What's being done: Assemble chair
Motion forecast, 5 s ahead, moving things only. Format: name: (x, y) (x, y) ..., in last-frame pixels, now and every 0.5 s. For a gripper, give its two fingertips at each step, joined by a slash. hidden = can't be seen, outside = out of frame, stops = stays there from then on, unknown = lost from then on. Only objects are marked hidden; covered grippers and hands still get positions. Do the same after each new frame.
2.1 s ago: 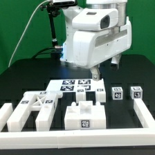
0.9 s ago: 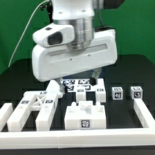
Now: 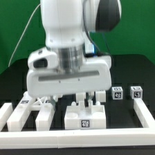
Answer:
white chair seat: (85, 116) (87, 116) (92, 115) (100, 115) (109, 117) (119, 119) (123, 121) (124, 121) stops
gripper: (59, 109)/(84, 106) (62, 117)/(86, 114) (72, 116)/(76, 115) (74, 116)/(75, 115) (77, 117)/(78, 117) (92, 121)/(93, 121) (101, 124)/(102, 124) (97, 125)/(107, 125) (89, 126)/(115, 124) (88, 123)/(115, 121) (85, 89)/(111, 86)

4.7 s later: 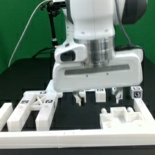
white chair leg: (100, 93) (100, 93) (100, 93) (100, 93) (100, 93) (101, 93) (102, 93) (104, 87) (108, 78) (119, 78) (129, 85)
gripper: (85, 109)/(112, 106) (88, 87)/(113, 84) (89, 85)/(112, 83) (89, 86)/(111, 85) (91, 90)/(113, 90) (92, 95)/(113, 94) (98, 95)/(107, 95) (99, 91)/(108, 91) (104, 74)/(115, 73) (116, 73)/(128, 72) (121, 75)/(134, 72)

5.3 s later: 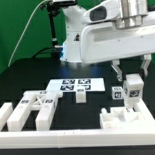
white chair seat: (124, 121) (124, 121) (124, 121) (123, 121) (122, 121) (121, 121) (121, 121) (120, 121) (119, 121) (121, 121) (124, 121)
white chair leg: (132, 92) (137, 95) (139, 102) (138, 105) (138, 108) (137, 110) (137, 110) (136, 110) (134, 110) (136, 111) (138, 111)
gripper: (126, 79)/(140, 77) (129, 81)/(143, 79) (132, 88)/(145, 86) (133, 94)/(146, 92) (132, 97)/(144, 96) (124, 99)/(152, 95) (127, 99)/outside (123, 105)/(153, 101) (122, 106)/(145, 103) (128, 104)/(142, 104) (133, 103)/(142, 106)

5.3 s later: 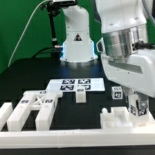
gripper: (134, 103)/(141, 107) (129, 104)/outside (127, 107)/outside (135, 107)/(150, 106) (137, 106)/(148, 108) (138, 106)/(147, 109) (126, 106)/outside (126, 112)/(153, 105) (133, 110)/(146, 108) (135, 107)/(147, 109) (141, 107)/(147, 111)

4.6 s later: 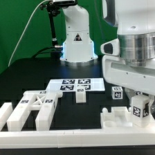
gripper: (137, 107)/(148, 110) (140, 107)/(147, 111) (127, 108)/outside (127, 110)/outside (135, 109)/(149, 109) (139, 106)/(146, 111) (140, 104)/(147, 114) (138, 102)/(147, 114) (126, 92)/(138, 102) (115, 89)/(131, 96) (102, 87)/(126, 90)

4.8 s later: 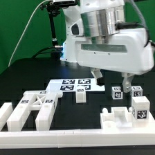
white chair leg: (81, 94) (81, 94) (81, 94) (81, 94) (81, 94) (81, 94) (81, 94) hidden hidden hidden (83, 84)
gripper: (103, 86)/(125, 90) (98, 89)/(125, 90) (78, 91)/(105, 89) (77, 91)/(102, 88) (72, 88)/(95, 85) (73, 89)/(95, 86) (69, 93)/(91, 91) (69, 96)/(90, 95) (74, 96)/(84, 95) (74, 96)/(83, 95) (78, 77)/(89, 75)

